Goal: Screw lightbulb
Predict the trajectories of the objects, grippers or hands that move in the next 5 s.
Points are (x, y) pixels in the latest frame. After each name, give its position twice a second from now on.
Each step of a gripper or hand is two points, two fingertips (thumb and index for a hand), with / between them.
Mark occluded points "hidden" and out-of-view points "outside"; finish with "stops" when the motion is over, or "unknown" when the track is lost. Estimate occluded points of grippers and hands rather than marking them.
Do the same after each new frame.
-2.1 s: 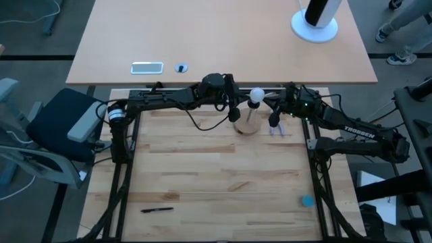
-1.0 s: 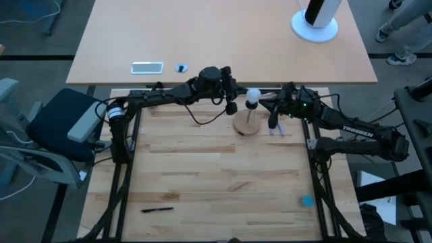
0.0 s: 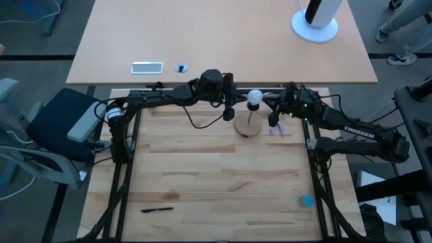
robot's left gripper: (247, 99)/(247, 99) (249, 93)/(249, 93) (250, 102)/(250, 102) (250, 97)/(250, 97) (248, 93)/(248, 93) (249, 104)/(249, 104) (247, 89)/(247, 89) (249, 94)/(249, 94) (248, 91)/(248, 91) (249, 92)/(249, 92) (247, 87)/(247, 87)

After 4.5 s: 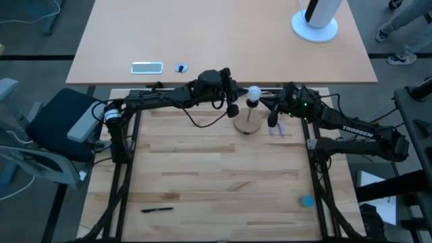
robot's left gripper: (249, 92)/(249, 92) (247, 87)/(247, 87) (249, 89)/(249, 89) (252, 99)/(252, 99) (249, 91)/(249, 91) (248, 87)/(248, 87) (245, 83)/(245, 83) (248, 88)/(248, 88) (248, 94)/(248, 94) (246, 86)/(246, 86) (249, 88)/(249, 89)

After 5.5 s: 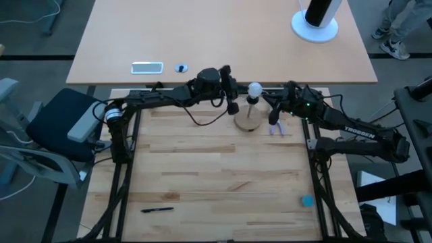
robot's left gripper: (249, 89)/(249, 89) (247, 80)/(247, 80) (250, 87)/(250, 87) (249, 93)/(249, 93) (248, 83)/(248, 83) (248, 94)/(248, 94) (246, 84)/(246, 84) (248, 90)/(248, 90) (244, 79)/(244, 79) (249, 85)/(249, 85) (250, 90)/(250, 90)

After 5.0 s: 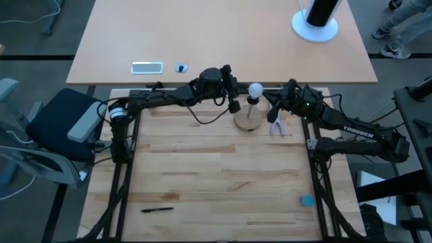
white light bulb: (255, 90) (254, 90) (255, 90) (254, 90) (254, 90) (246, 91) (232, 64) (227, 62) (223, 59) stops
robot's left gripper: (250, 90)/(250, 90) (244, 86)/(244, 86) (249, 89)/(249, 89) (245, 85)/(245, 85) (249, 90)/(249, 90) (248, 92)/(248, 92) (246, 90)/(246, 90) (245, 89)/(245, 89) (240, 86)/(240, 86) (238, 85)/(238, 85) (235, 82)/(235, 82)

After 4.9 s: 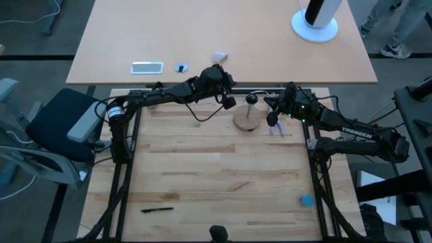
white light bulb: (220, 57) (225, 61) (223, 60) (222, 59) (222, 58) (226, 62) stops
operator's hand: outside outside outside outside (214, 223)/(205, 212) (211, 188)/(203, 177) (217, 190)/(210, 179) (218, 185)/(211, 174) (218, 185)/(211, 174) (219, 187)/(212, 176) (220, 189)/(213, 178)
robot's left gripper: (235, 83)/(235, 83) (234, 82)/(234, 82) (234, 82)/(234, 82) (234, 82)/(234, 82) (225, 59)/(225, 59) (226, 44)/(226, 44) (222, 50)/(224, 51) (223, 48)/(226, 51) (217, 45)/(221, 48) (220, 50)/(223, 54) (224, 53)/(227, 55)

